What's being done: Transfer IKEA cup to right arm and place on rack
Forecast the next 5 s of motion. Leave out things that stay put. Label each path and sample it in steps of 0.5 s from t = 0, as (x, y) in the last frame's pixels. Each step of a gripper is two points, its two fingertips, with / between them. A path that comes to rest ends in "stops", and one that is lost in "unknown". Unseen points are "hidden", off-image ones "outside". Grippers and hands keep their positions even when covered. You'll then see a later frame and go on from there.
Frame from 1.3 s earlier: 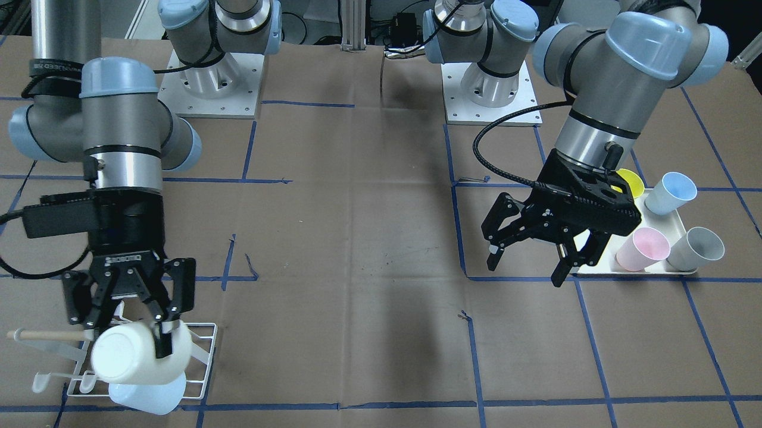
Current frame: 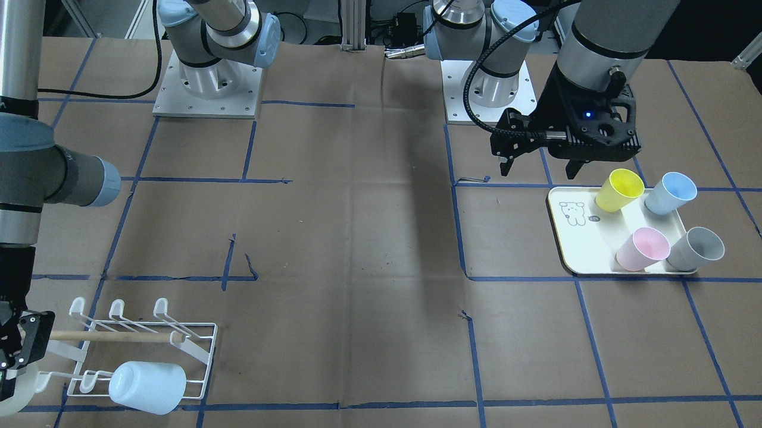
white cup: (5, 388) (9, 387) (25, 381) (37, 382) (48, 384) (56, 385) stops
robot's right gripper: outside (3, 401)/outside (29, 388)/outside (40, 383)/outside (49, 378)/outside (48, 378)/outside (77, 361)/outside (116, 322)/(32, 334) (175, 282)/(104, 296) (235, 224)/(177, 237) (231, 157)/(175, 165)

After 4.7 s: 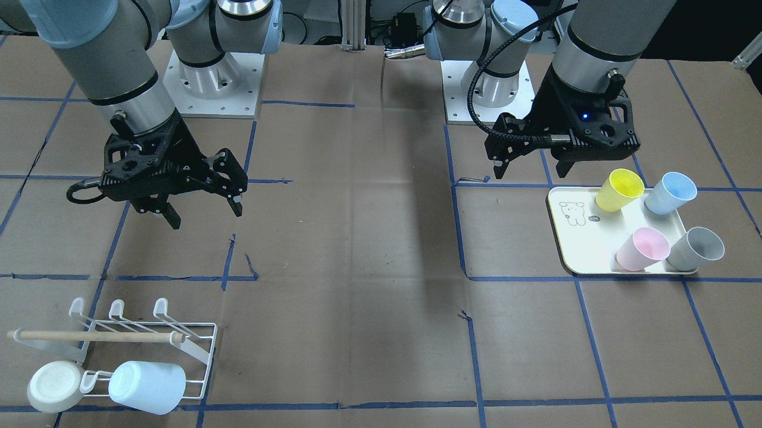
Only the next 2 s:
robot's right gripper: (239, 196)/(183, 206) (224, 140)/(167, 144) (224, 125)/(168, 127) (222, 126)/(165, 129) (219, 128)/(160, 131)

